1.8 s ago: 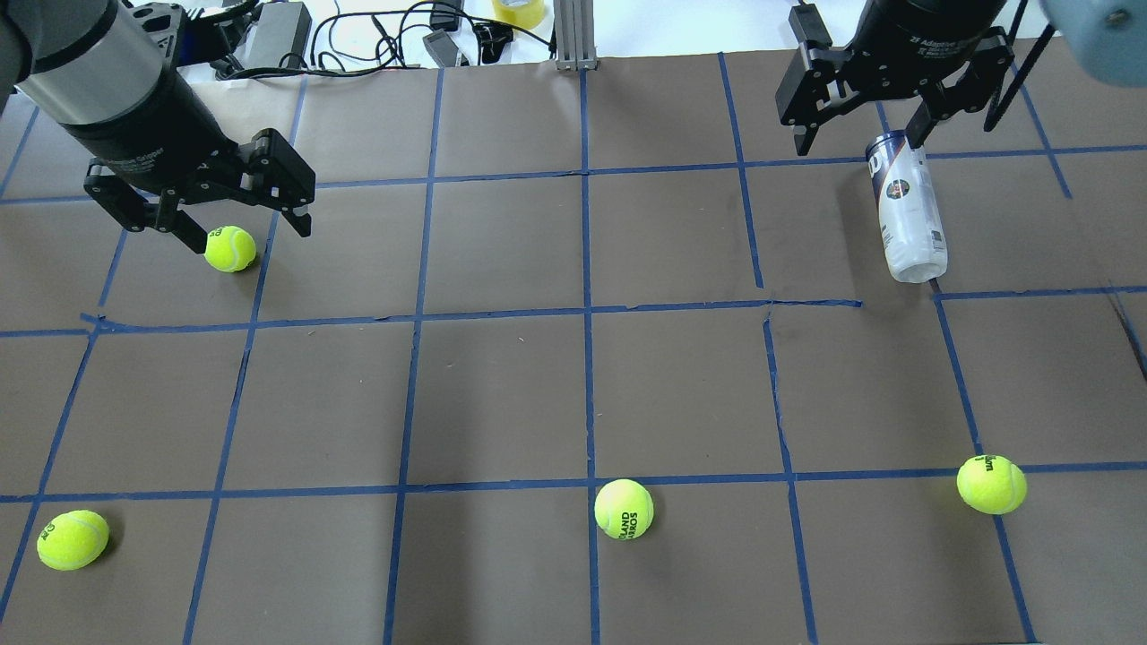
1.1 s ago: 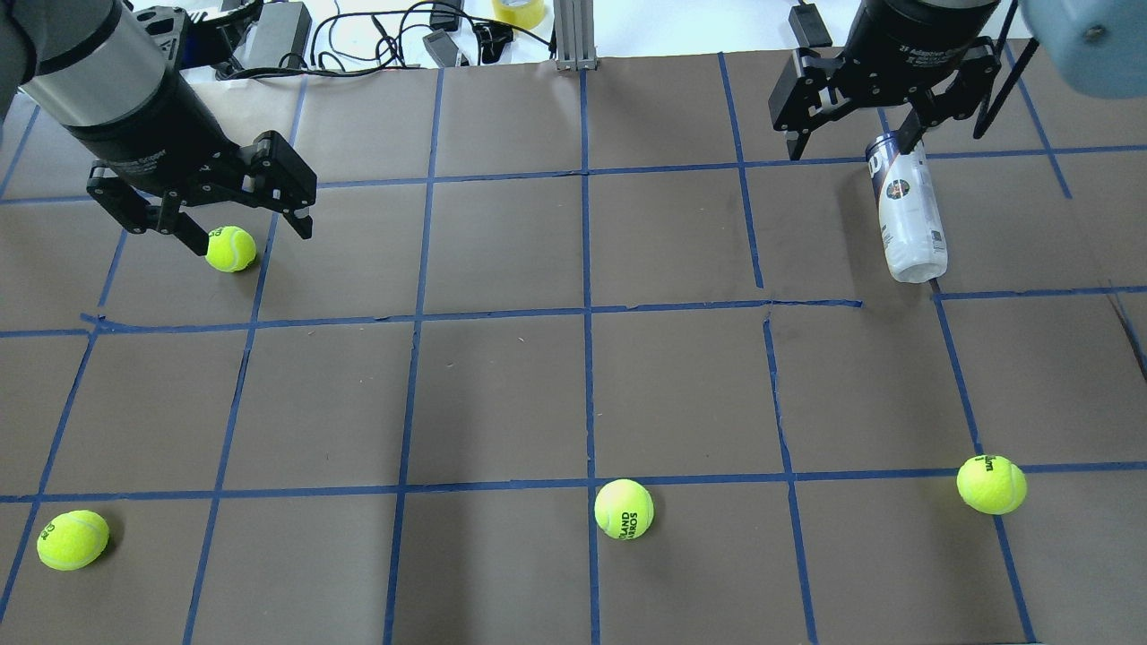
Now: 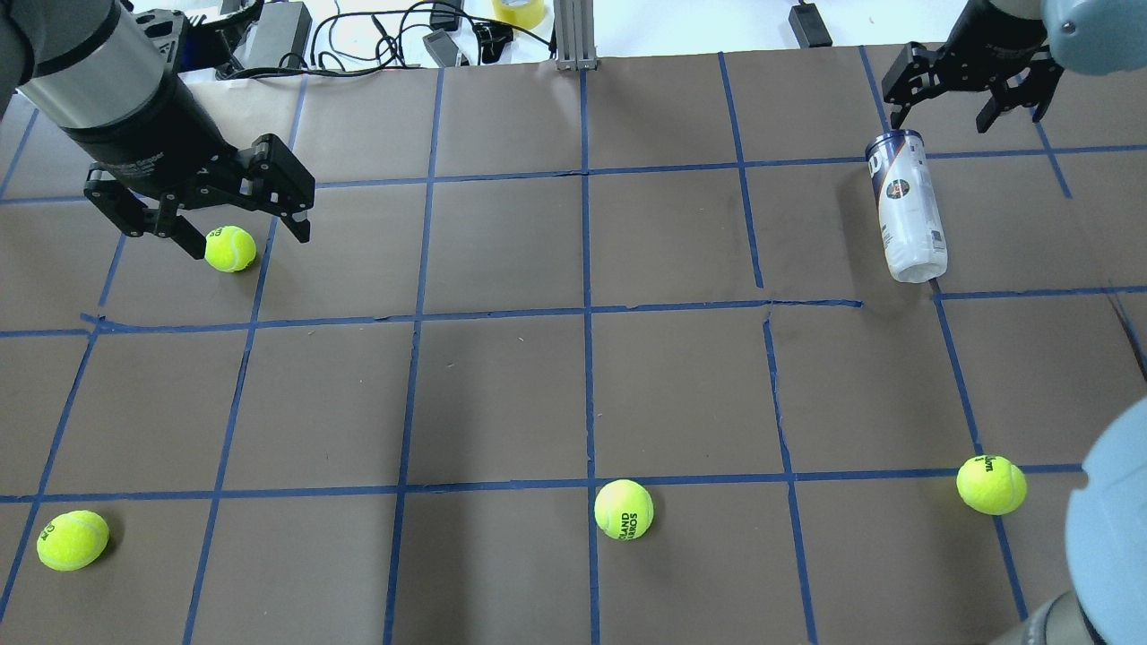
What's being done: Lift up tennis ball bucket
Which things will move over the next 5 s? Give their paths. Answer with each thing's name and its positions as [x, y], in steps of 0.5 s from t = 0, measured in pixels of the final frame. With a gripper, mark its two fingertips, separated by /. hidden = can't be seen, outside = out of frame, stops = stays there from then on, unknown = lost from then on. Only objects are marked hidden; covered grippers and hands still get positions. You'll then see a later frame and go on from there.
white and navy tennis ball can: [907, 206] [907, 206] [907, 206] [907, 206] [907, 206] [907, 206] [907, 206] [908, 206] [909, 202] [903, 190] [840, 177]
robot's right gripper: [898, 123]/[978, 126] [885, 159]/[952, 160] [878, 193]/[939, 194] [874, 204]/[934, 204] [872, 206]/[932, 207] [871, 207]/[930, 207] [869, 209]/[928, 210] [872, 210]/[927, 210] [876, 208]/[923, 209] [875, 195]/[923, 194] [811, 182]/[858, 175]

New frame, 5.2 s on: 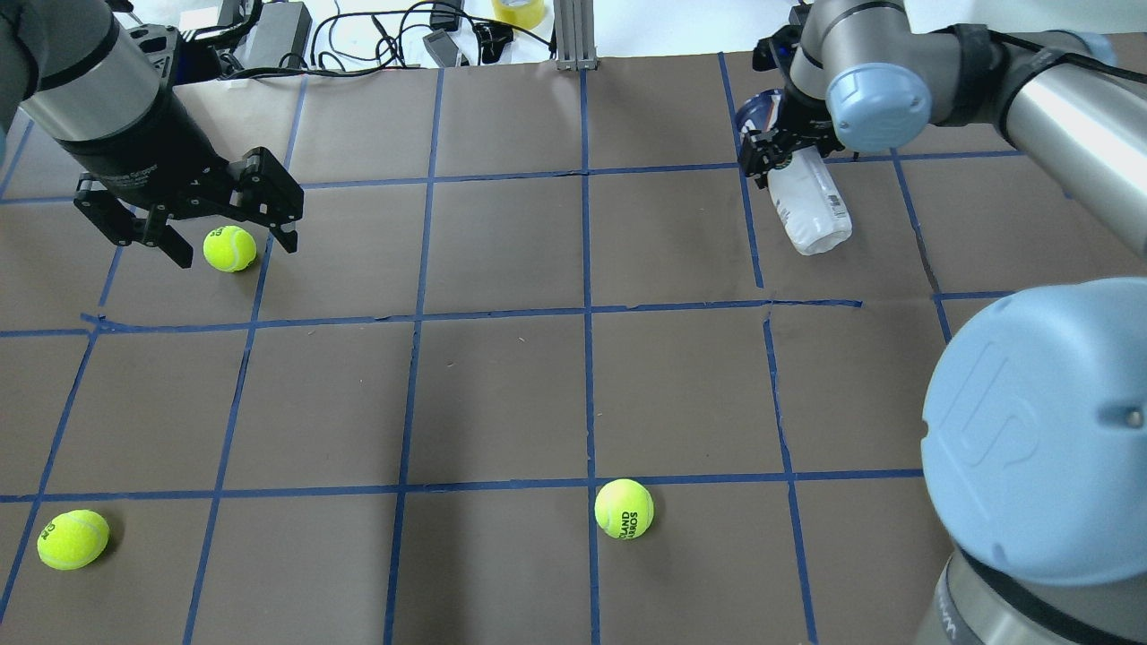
white and navy tennis ball can: [796, 174] [706, 184] [633, 205] [562, 228] [530, 257] [514, 288] stops
robot's left gripper: [194, 260]/[290, 245] [179, 235]/[274, 221] [120, 232]/[214, 221] [111, 233]/[206, 222] [113, 233]/[207, 222] [115, 234]/[209, 223] [119, 236]/[212, 224] [120, 236]/[212, 225] [120, 236]/[213, 225] [127, 240]/[218, 228] [211, 245]/[287, 227]
robot's right gripper: [763, 184]/[809, 172] [678, 202]/[710, 175] [596, 227]/[617, 190] [540, 259]/[547, 216] [515, 299]/[509, 256] [510, 318]/[505, 276] [505, 326]/[502, 274] [498, 319]/[494, 260] [496, 294]/[493, 230] [527, 255]/[531, 188] [613, 201]/[630, 133]

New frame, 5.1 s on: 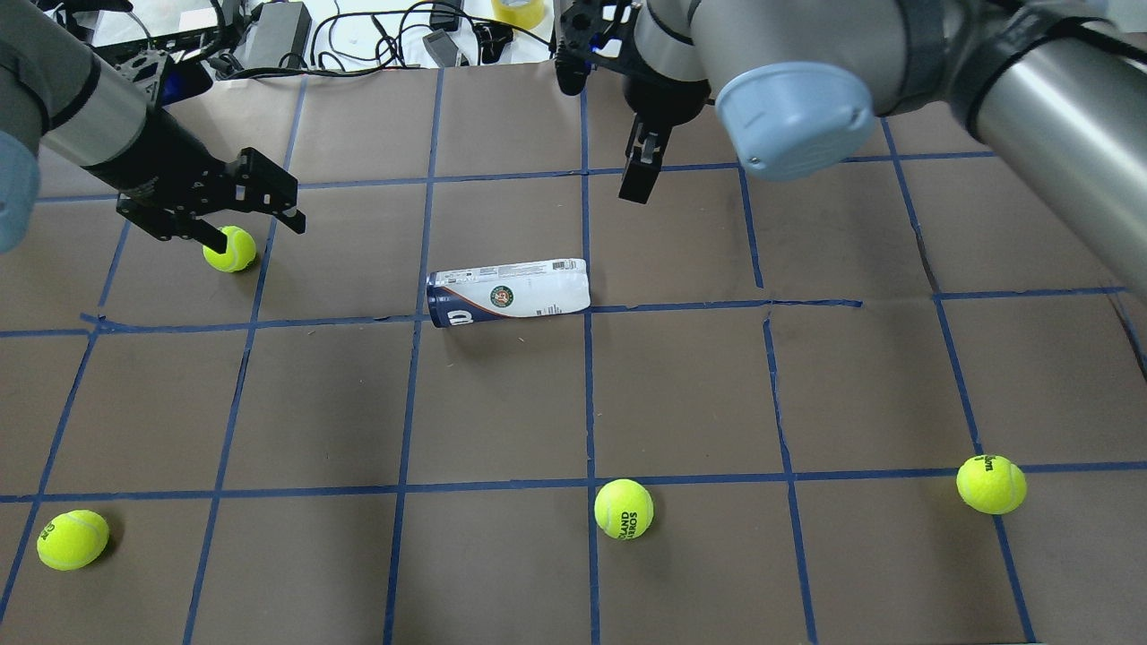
white and navy tennis ball can: [509, 294] [509, 294] [509, 294] [509, 294] [509, 294] [513, 295] [522, 290] [496, 264] [454, 230] [434, 207] [437, 206]
robot's left gripper: [226, 246]/[299, 227] [311, 253]/[368, 229] [355, 251]/[403, 225] [400, 268]/[442, 243] [421, 299]/[462, 274] [446, 309]/[487, 287] [465, 305]/[482, 296] [453, 246]/[464, 238] [428, 205]/[428, 205] [423, 169]/[423, 169] [438, 179]/[438, 179]
robot's right gripper: [628, 195]/[647, 127] [706, 172]/[744, 106] [747, 156]/[809, 99] [774, 160]/[858, 120] [780, 167]/[873, 139] [797, 165]/[897, 150] stops

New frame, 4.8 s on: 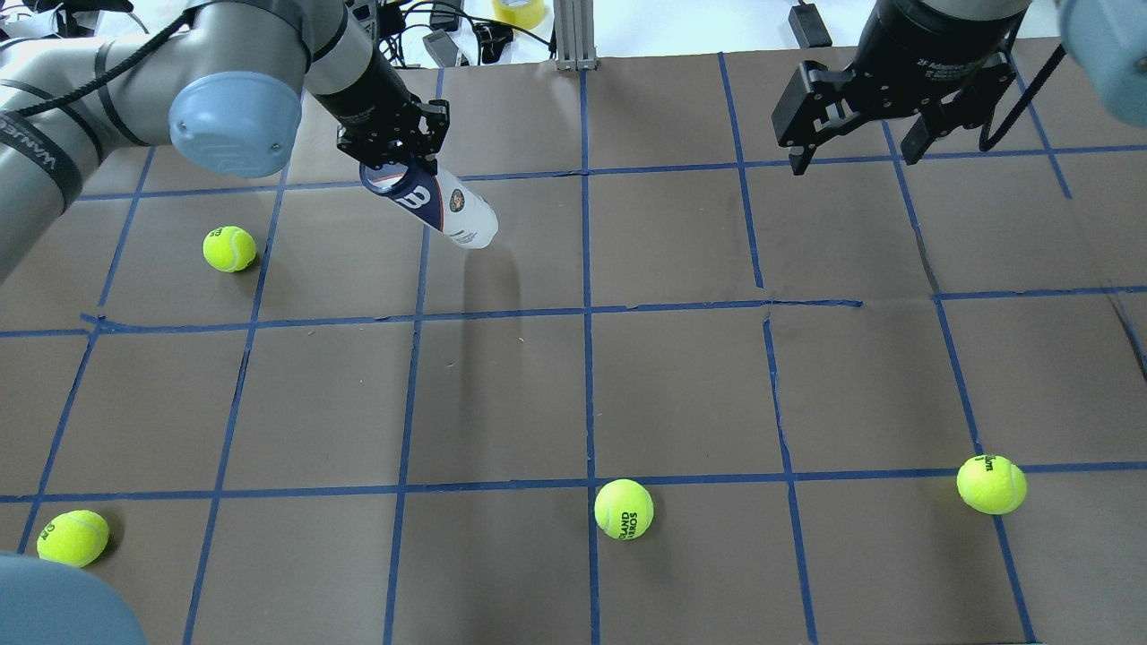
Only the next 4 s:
white and navy tennis ball can: [434, 201] [443, 211] [454, 210] [459, 199] stops
robot's left gripper: [429, 170]/[429, 170] [447, 187]/[447, 187] [460, 191]/[469, 191] [434, 174]/[502, 174] [387, 137]/[465, 136] [263, 133]/[348, 126] [201, 170]/[291, 159] [197, 193]/[288, 183] [199, 197]/[289, 186]

